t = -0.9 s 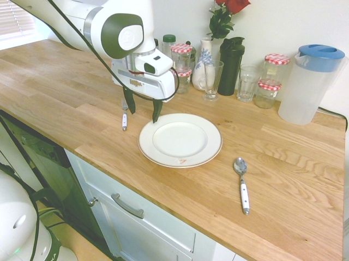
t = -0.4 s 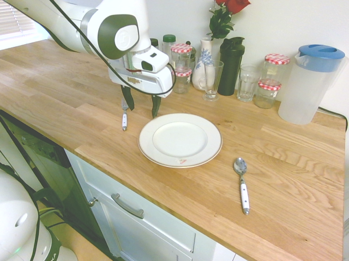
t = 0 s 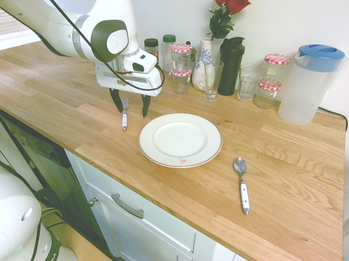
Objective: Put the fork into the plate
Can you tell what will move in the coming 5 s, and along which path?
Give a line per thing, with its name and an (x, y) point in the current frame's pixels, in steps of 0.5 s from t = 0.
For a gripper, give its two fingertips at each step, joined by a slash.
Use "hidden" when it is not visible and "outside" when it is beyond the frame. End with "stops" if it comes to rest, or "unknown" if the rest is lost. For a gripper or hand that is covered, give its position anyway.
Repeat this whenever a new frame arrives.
fork with white handle: (125, 114) (125, 114) (125, 114) (125, 114) (125, 114) (127, 114) (129, 112) (137, 109) (157, 113) (167, 128) (170, 135)
gripper: (145, 113)/(124, 108) (141, 118)/(119, 114) (136, 121)/(114, 117) (136, 122)/(115, 118) (133, 122)/(118, 119) (128, 121)/(124, 120) (127, 119)/(127, 119) (131, 111)/(130, 111) (157, 118)/(157, 118) (165, 133)/(165, 133) (168, 140)/(168, 139)

